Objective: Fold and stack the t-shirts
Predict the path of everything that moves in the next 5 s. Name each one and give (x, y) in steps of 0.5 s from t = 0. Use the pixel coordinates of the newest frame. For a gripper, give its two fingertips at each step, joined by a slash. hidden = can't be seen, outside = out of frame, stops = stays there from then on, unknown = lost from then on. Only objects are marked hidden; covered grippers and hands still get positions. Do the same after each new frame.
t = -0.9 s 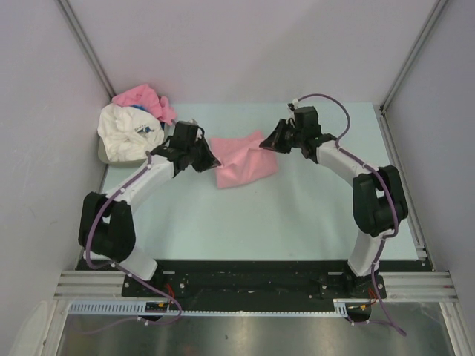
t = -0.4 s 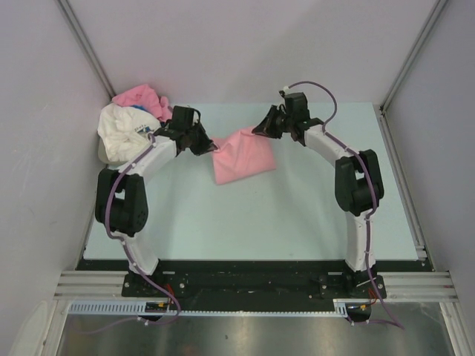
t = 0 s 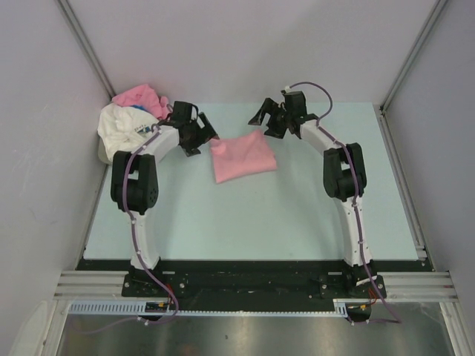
robot's left gripper: (200, 151)/(218, 138) (221, 146)/(240, 135) (250, 178)/(267, 167) (254, 167)/(268, 156) (246, 169)/(257, 158) (232, 162)/(248, 151) (204, 181)/(223, 170) (208, 185)/(226, 174) (236, 182)/(255, 173) (251, 183)/(269, 172) (254, 177)/(268, 164)
robot's right gripper: (251, 123)/(266, 133) (262, 119)/(280, 127) (272, 145)/(291, 152) (270, 142)/(288, 149) (267, 146)/(285, 153) (265, 150)/(285, 154) (235, 143)/(254, 145) (246, 153)/(264, 157) (258, 133)/(279, 137) (274, 130)/(297, 134) (275, 139)/(298, 143)

